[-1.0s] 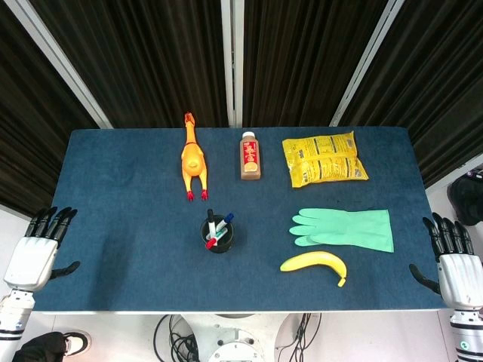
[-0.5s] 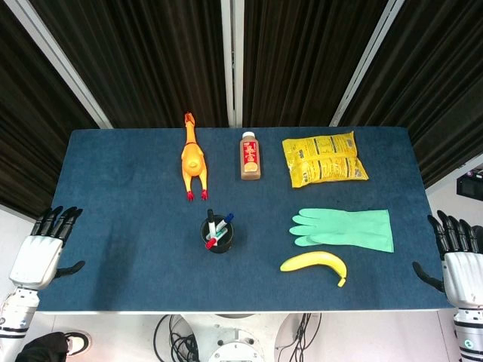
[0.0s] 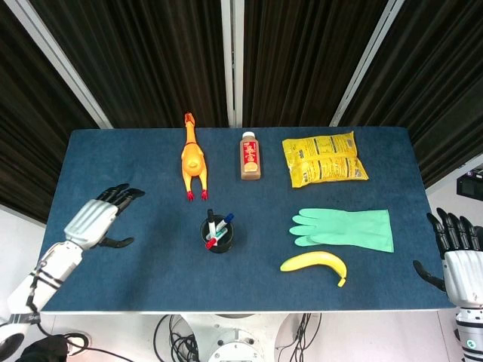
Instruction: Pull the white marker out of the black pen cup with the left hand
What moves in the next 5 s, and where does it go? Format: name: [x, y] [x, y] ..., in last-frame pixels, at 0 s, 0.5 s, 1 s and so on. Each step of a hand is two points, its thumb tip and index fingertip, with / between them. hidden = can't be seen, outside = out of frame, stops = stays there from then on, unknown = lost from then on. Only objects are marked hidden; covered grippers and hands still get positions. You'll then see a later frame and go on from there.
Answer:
white marker with black cap: [212, 225] [212, 225] [212, 225] [212, 225] [212, 225] [212, 225] [212, 225] [212, 225] [212, 225] [213, 224] [208, 215]
left robot hand: [134, 240]/[144, 193] [171, 230]/[185, 198] [190, 225]/[204, 206] [198, 224]/[209, 214] [203, 222]/[211, 216] [205, 220]/[211, 216] [205, 219]/[211, 216] [206, 219]/[211, 215] [207, 218]/[211, 215] [209, 216]/[212, 213] [201, 207]/[205, 203]
right robot hand: [414, 262]/[428, 214] [417, 260]/[432, 212] [419, 258]/[436, 210] [423, 256]/[440, 209] stops

